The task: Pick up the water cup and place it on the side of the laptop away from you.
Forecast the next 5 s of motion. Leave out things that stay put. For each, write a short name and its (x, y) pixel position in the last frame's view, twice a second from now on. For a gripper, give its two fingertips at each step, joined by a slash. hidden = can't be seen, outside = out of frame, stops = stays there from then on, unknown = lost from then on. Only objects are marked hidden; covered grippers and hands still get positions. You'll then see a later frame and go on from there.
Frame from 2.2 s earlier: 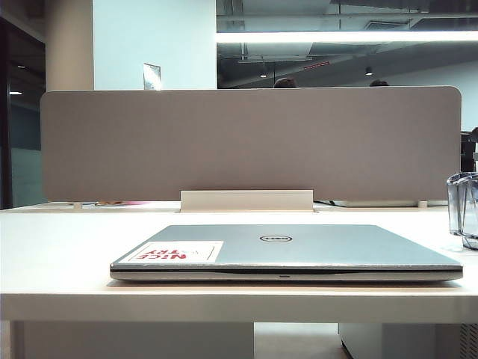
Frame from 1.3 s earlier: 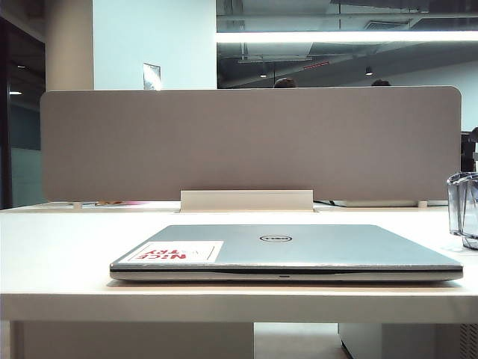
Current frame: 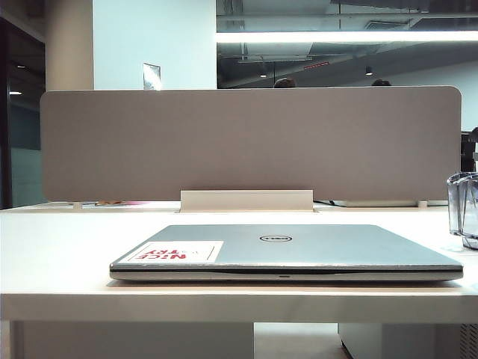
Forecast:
robot's right gripper: outside (466, 193)/(476, 195) (447, 223)/(457, 224) (443, 198)/(453, 198) (432, 198)/(441, 198) (430, 221)/(439, 222) (439, 212)/(469, 211) (450, 209)/outside (435, 196)/(463, 193) (432, 206)/(455, 203) (443, 205)/(447, 204)

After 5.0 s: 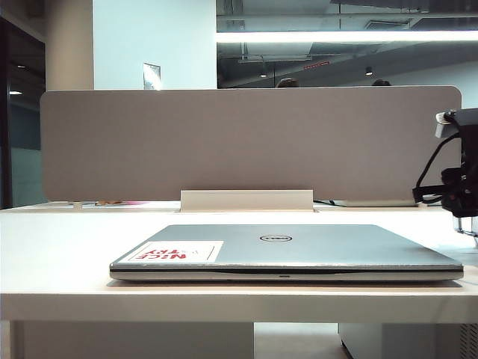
clear glass cup with handle: (471, 210) (473, 204) (433, 171) (371, 144) (325, 154) (315, 187) (317, 188) (318, 191) stops
robot's right gripper: (445, 205)/(450, 204) (455, 204)/(457, 203) (396, 153)/(398, 153) (333, 111)/(333, 111) (292, 130)/(292, 131) (290, 177)/(291, 177) (296, 184)/(296, 185) (300, 190)/(301, 191) (310, 208)/(312, 211) (315, 220)/(320, 225) (314, 216)/(321, 223)

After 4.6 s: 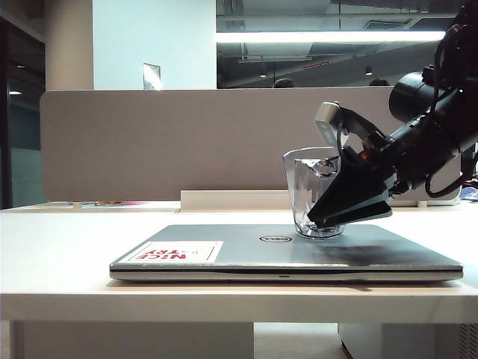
clear glass cup with handle: (316, 192) (319, 194) (318, 194) (316, 194) (316, 194) (319, 194) (322, 193) (319, 192) (318, 193) (317, 192) (309, 181)
robot's right gripper: (314, 221)/(321, 228) (314, 212)/(322, 219) (322, 212)/(333, 221) (324, 202)/(336, 212) (340, 210)/(354, 215) (341, 205)/(354, 206) (351, 202)/(360, 202) (347, 193)/(355, 193) (345, 211)/(353, 211) (343, 202)/(348, 201) (341, 196)/(343, 195)

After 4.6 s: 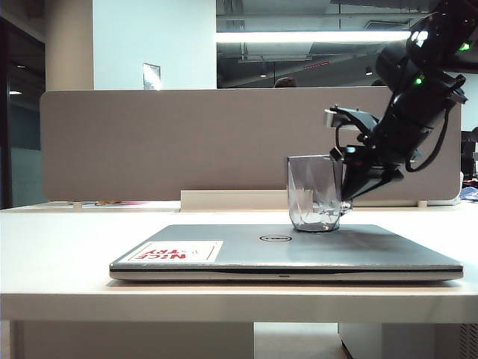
clear glass cup with handle: (317, 192) (307, 178) (297, 164) (289, 164) (285, 183) (283, 193) (283, 197) (282, 201) (277, 202) stops
robot's right gripper: (342, 199)/(346, 198) (339, 192)/(341, 192) (328, 152)/(329, 152) (313, 168)/(314, 169) (309, 192)/(310, 192) (307, 199)/(308, 199) (307, 204)/(309, 204) (309, 209)/(310, 210) (301, 206)/(305, 206) (300, 202)/(312, 203) (309, 207)/(325, 209)

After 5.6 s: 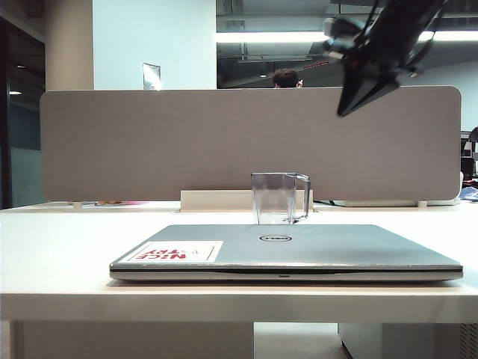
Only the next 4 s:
robot's right gripper: (340, 114)/(341, 114) (418, 97)/(419, 97) outside outside outside outside outside stops

